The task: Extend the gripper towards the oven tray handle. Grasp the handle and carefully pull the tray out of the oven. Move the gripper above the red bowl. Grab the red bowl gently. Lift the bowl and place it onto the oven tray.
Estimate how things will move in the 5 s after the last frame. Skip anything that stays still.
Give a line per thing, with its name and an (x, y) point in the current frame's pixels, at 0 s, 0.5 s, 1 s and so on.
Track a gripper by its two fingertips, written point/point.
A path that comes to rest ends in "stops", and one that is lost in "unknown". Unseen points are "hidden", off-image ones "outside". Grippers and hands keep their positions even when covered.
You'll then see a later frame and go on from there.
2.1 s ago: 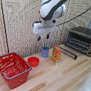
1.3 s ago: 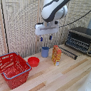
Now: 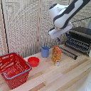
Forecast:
gripper: (67, 36)/(60, 40) (69, 38)/(62, 43) (69, 38)/(63, 43) (75, 35)/(69, 41) (79, 35)/(73, 41) (79, 37)/(74, 42) (79, 40)/(74, 45) (80, 41)/(76, 46) (81, 41)/(77, 46) (81, 42)/(79, 44) (80, 42)/(80, 43)

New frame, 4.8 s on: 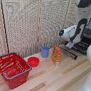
dark metal oven tray: (82, 40) (81, 41) (80, 41) (78, 42) stops
gripper: (80, 42)/(80, 43) (80, 42)/(80, 43) (76, 44)/(76, 44) (72, 45)/(71, 45) (71, 45)/(69, 47) (70, 39)/(66, 45) (68, 37)/(63, 42) (66, 36)/(60, 40) (63, 35)/(56, 39) (58, 37)/(51, 39) (53, 40)/(45, 41)

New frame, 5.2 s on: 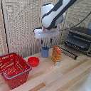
red bowl: (34, 62) (34, 62) (34, 62) (34, 62) (34, 62) (35, 62) (36, 62) (38, 56) (39, 49) (42, 42) (48, 39)
yellow and orange box: (56, 55) (56, 55) (56, 55) (60, 57) (64, 60) (66, 60) stops
gripper: (51, 42)/(43, 43) (48, 48)/(40, 49) (47, 55)/(39, 56) (47, 60)/(38, 61) (47, 63)/(39, 64) (46, 63)/(40, 64) (43, 63)/(43, 63) (42, 57)/(42, 57) (44, 48)/(44, 49) (48, 42)/(48, 42) (55, 40)/(54, 40)

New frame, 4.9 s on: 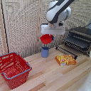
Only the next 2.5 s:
red bowl: (46, 39) (53, 38) (60, 38) (65, 37) (69, 35) (73, 36)
gripper: (53, 40)/(53, 40) (60, 39)/(60, 39) (66, 40)/(66, 40) (71, 39)/(71, 39) (75, 37)/(75, 37) (79, 38)/(79, 38)

